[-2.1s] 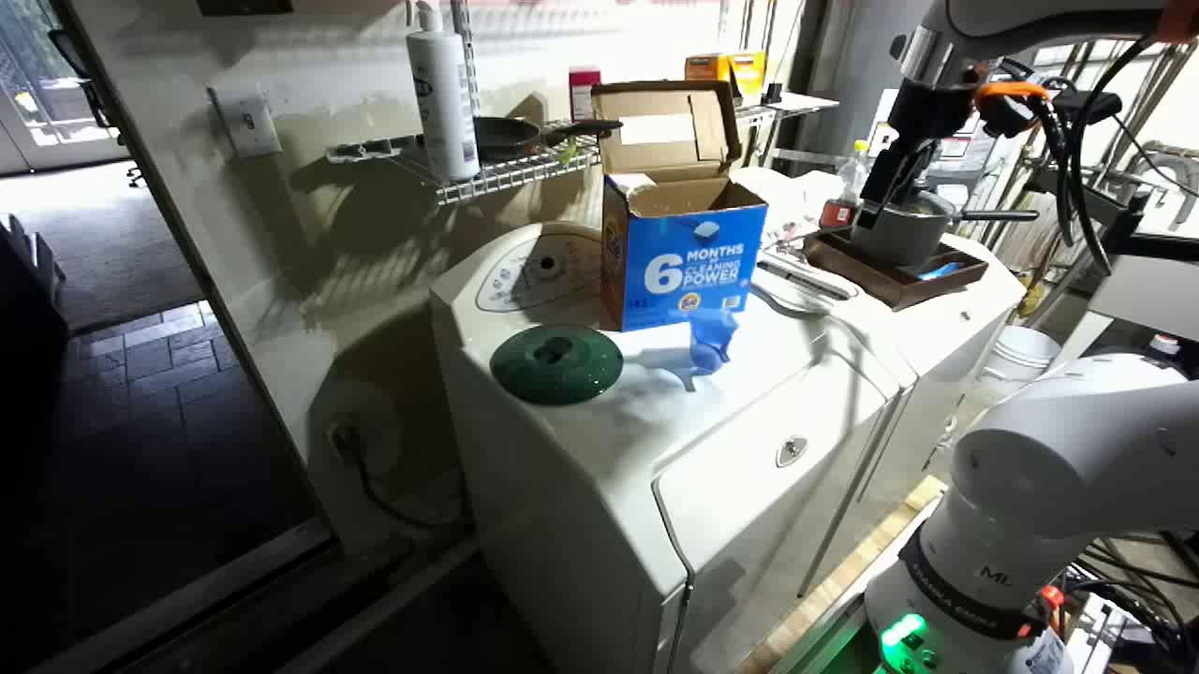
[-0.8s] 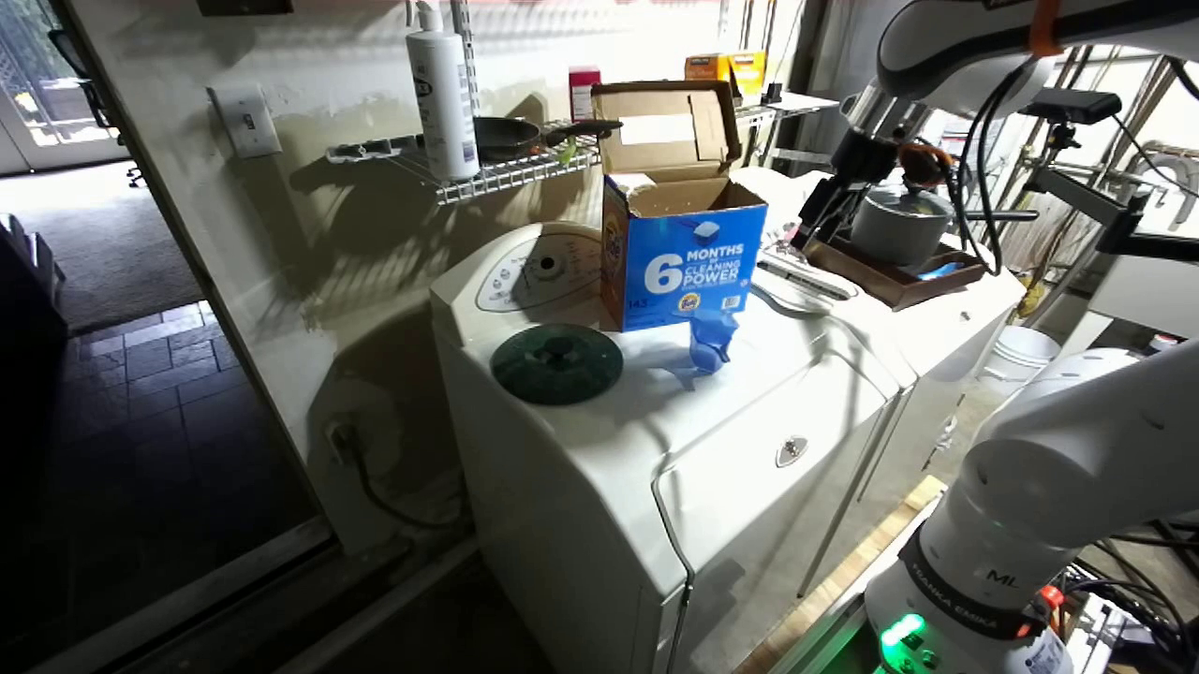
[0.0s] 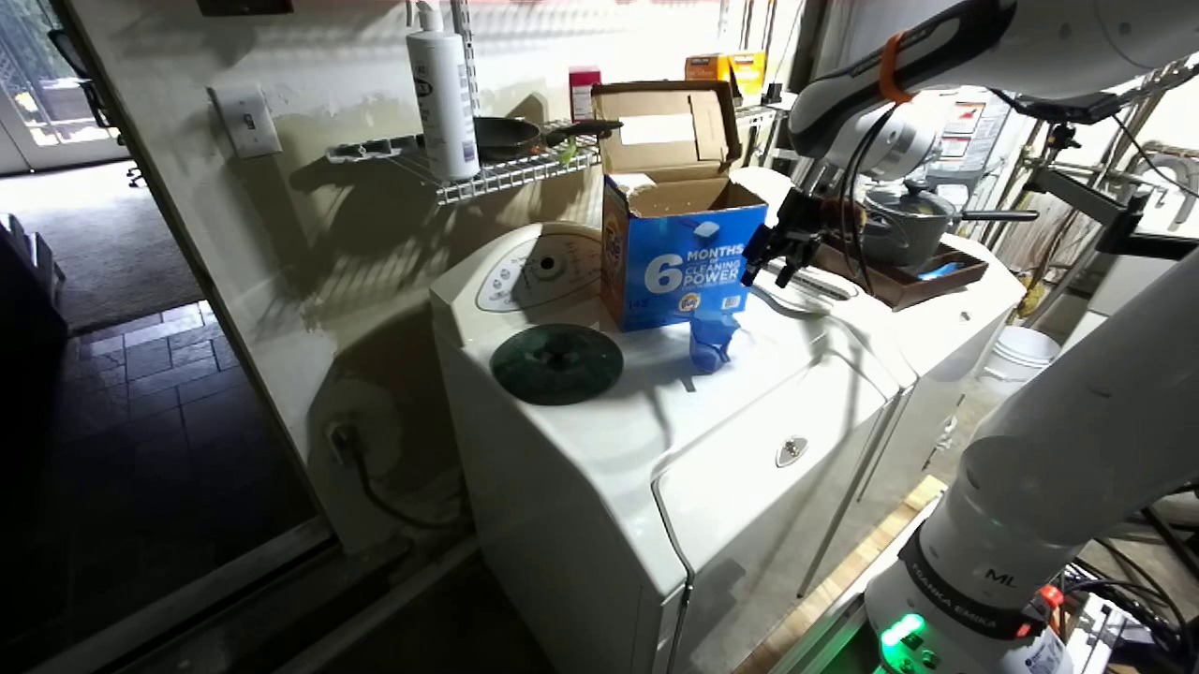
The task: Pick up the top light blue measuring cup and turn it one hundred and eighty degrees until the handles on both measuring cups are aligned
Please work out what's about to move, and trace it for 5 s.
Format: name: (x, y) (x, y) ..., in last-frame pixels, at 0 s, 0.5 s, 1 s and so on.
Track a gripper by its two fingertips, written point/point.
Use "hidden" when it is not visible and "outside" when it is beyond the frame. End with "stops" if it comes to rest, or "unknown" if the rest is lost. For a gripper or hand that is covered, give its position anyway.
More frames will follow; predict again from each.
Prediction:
light blue measuring cup: (712, 328) (712, 328) (711, 328) (709, 328) (708, 328) (706, 325) (705, 322) (715, 317) (727, 312) (737, 307) (727, 313)
gripper: (779, 286)/(748, 285) (759, 301)/(725, 297) (742, 314)/(713, 310) (732, 326)/(715, 323) (726, 326)/(715, 324) (721, 324)/(720, 324) (721, 321)/(720, 321) (722, 308)/(720, 308) (750, 299)/(749, 300) (743, 298)/(743, 298) (723, 299)/(723, 299)

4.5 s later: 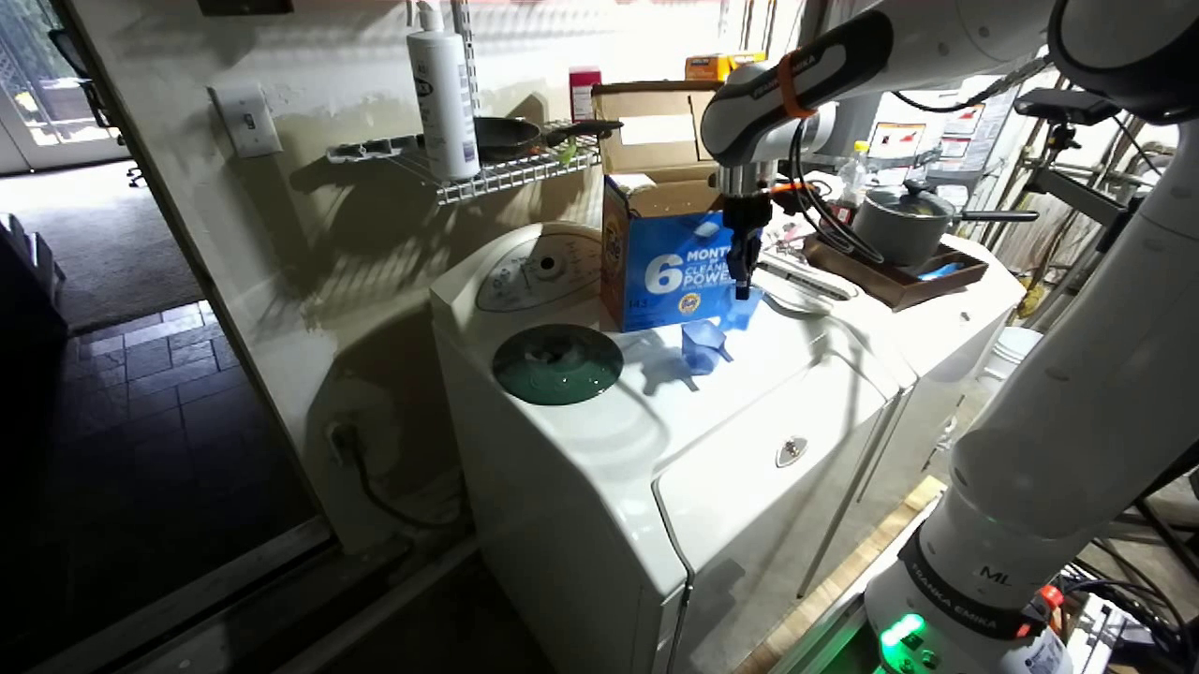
light blue measuring cup: (738, 307) (727, 312) (717, 318) (708, 323) (708, 326) stops
gripper: (744, 297)/(744, 298) (725, 299)/(725, 299) (713, 304)/(713, 305) (701, 308)/(702, 308) (701, 315)/(701, 315) stops

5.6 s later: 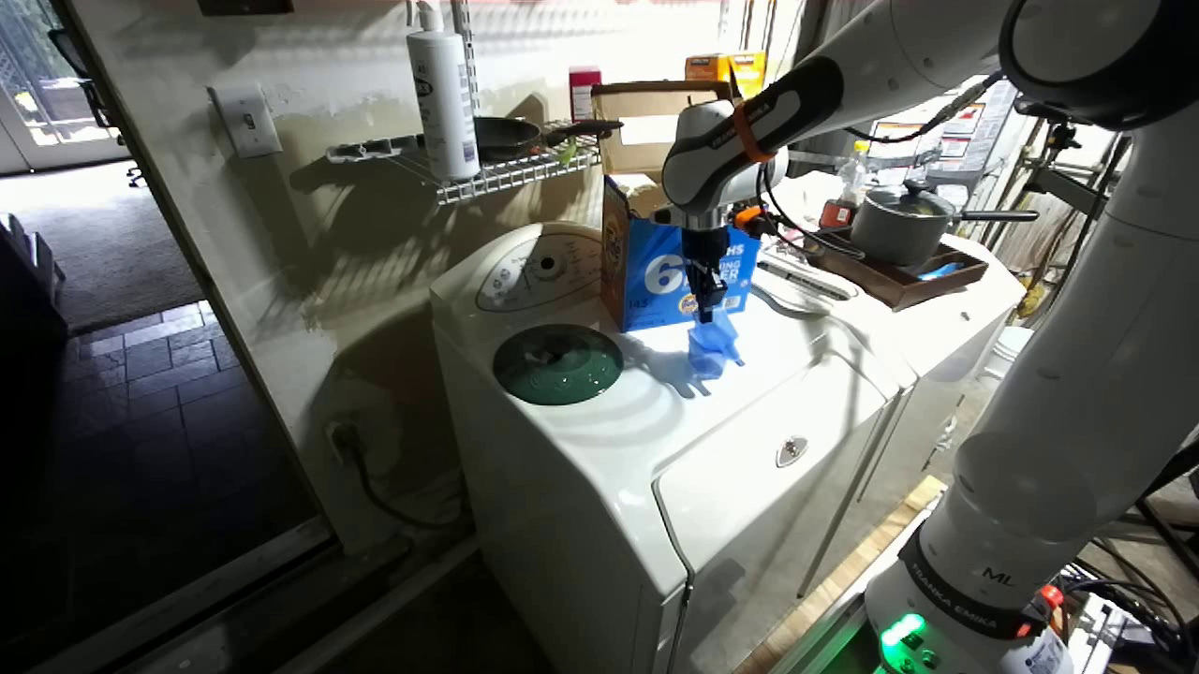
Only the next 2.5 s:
gripper: (706, 320)/(707, 321) (705, 319)/(708, 322) (697, 309)/(710, 322) (690, 284)/(708, 307) (716, 253)/(716, 281) (750, 233)/(731, 259)

